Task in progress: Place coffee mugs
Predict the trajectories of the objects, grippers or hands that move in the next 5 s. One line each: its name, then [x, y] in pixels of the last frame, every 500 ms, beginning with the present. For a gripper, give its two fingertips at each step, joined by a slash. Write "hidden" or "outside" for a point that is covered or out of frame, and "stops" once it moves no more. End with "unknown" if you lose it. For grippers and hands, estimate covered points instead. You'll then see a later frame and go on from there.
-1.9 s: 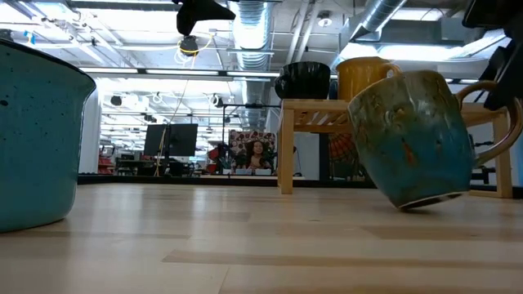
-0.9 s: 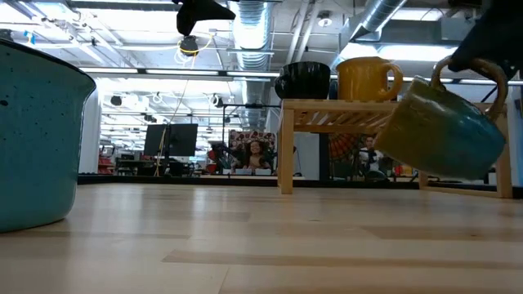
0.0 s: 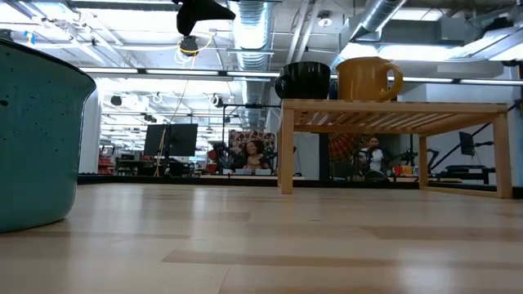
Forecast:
green-brown and blue glazed mug: hidden [417, 19] [436, 54] [442, 62] [439, 49] [432, 38] [412, 39] [405, 58] [403, 76] [397, 81] [398, 82]
robot's left gripper: [237, 16]/[240, 1] [237, 15]/[241, 0] [238, 13]/outside [238, 16]/[242, 1] [238, 16]/[242, 1] [236, 23]/[239, 10] [234, 27]/[236, 14] stops
robot's right gripper: outside outside [438, 24]/[439, 27] [444, 34]/[445, 36] [438, 14]/[439, 16] outside/[430, 2] [399, 4]/[401, 6] [392, 31]/[395, 33] [395, 40]/[396, 42] [392, 62]/[394, 64] [393, 66]/[394, 68]

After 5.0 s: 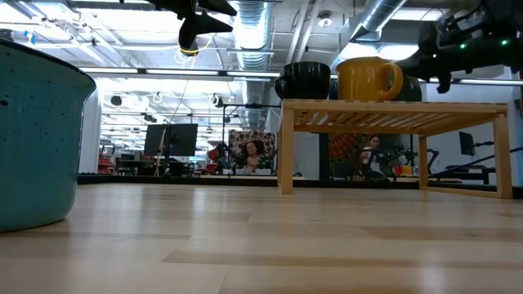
green-brown and blue glazed mug: [398, 82] [396, 84] [399, 85] [401, 85] [404, 86] stops
robot's left gripper: [233, 28]/[237, 15] [233, 28]/[237, 15] [233, 28]/[237, 14] [234, 27]/[237, 13] [234, 27]/[237, 13] [234, 27]/[237, 13] [234, 26]/[238, 12] [234, 26]/[238, 12] [234, 26]/[238, 11] [237, 17]/[240, 2] outside
robot's right gripper: [393, 66]/[394, 68] [388, 75]/[389, 77] [388, 78]/[391, 83] [390, 80]/[393, 85] [388, 77]/[394, 89] [389, 80]/[397, 91] [390, 73]/[397, 84] [398, 70]/[406, 81] [414, 48]/[419, 63] outside outside

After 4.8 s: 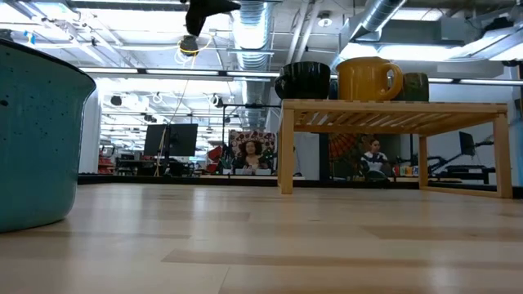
teal speckled mug: [20, 136] [20, 136] [20, 136] [26, 134] [33, 132] [19, 132] [8, 132] [8, 132] [8, 132] [8, 132] [48, 136]
robot's left gripper: [241, 7]/outside outside outside outside outside outside outside [171, 10]/outside [24, 47]/[24, 47] outside [31, 79]/[31, 79]
robot's right gripper: outside outside outside [56, 21]/[57, 22] [128, 82]/[128, 83] [192, 74]/[192, 74] [320, 104]/[320, 104] [418, 72]/[418, 72] [410, 63]/[410, 63] stops

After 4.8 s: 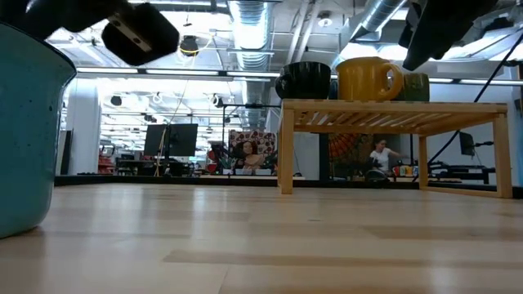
teal speckled mug: [8, 132] [108, 141] [208, 150] [237, 152] [266, 155] [284, 156] [288, 156] [311, 153] stops
robot's left gripper: [4, 50]/[4, 50] [103, 117]/[103, 117] [260, 114]/[260, 114] [305, 123]/[305, 123] [260, 71]/[260, 71] [255, 126]/[255, 126] [264, 141]/[264, 141] [257, 129]/[257, 129] [235, 106]/[235, 106] [238, 79]/[238, 79] [226, 79]/[226, 79]
robot's right gripper: [412, 64]/[411, 65] [410, 62]/[410, 63] [416, 24]/[416, 25] outside [396, 35]/[396, 36] [346, 135]/[347, 136] [349, 130]/[349, 130] [319, 125]/[320, 125] [447, 35]/[446, 38] outside outside/[319, 71]

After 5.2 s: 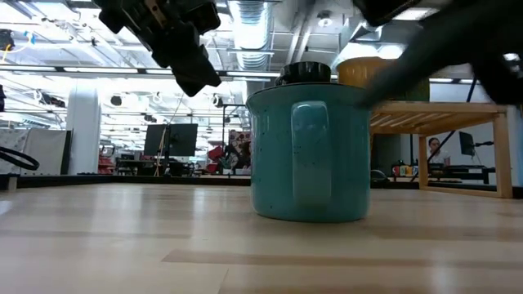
teal speckled mug: [311, 153] [306, 153] [287, 154] [276, 156] [299, 156] [331, 155] [385, 155] [401, 156] [401, 156] [401, 156] [406, 129]
robot's left gripper: [221, 79]/[221, 79] [216, 75]/[216, 75] [211, 72]/[211, 72] [176, 117]/[176, 117] [205, 146]/[205, 146] [268, 142]/[268, 142] [398, 102]/[398, 102] [357, 56]/[357, 56] [288, 48]/[288, 48] [262, 59]/[262, 59] [244, 4]/[244, 4]
robot's right gripper: [307, 21]/[366, 93] [289, 103]/[328, 133] [248, 107]/[274, 129] [237, 102]/[258, 120] [221, 78]/[257, 115] [243, 71]/[292, 117] [375, 31]/[416, 65] [481, 36]/outside [419, 81]/[459, 90] [428, 110]/[468, 113] [421, 144]/[436, 145]

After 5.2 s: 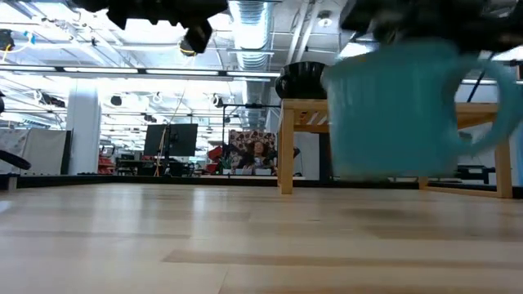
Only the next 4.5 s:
teal speckled mug: [409, 110] [429, 50] [439, 17] [434, 26] [429, 35] [434, 56] [440, 72] [438, 76] stops
robot's left gripper: [230, 2]/[230, 2] [223, 8]/[223, 8] [227, 19]/[227, 19] stops
robot's right gripper: [430, 112]/[436, 113] [461, 23]/[465, 24] [448, 23]/[450, 25] [449, 10]/[452, 11] [441, 35]/[444, 36] [444, 57]/[446, 57] [453, 71]/[456, 71] [451, 75]/[454, 75] [446, 76]/[454, 77] [445, 74]/[457, 76]

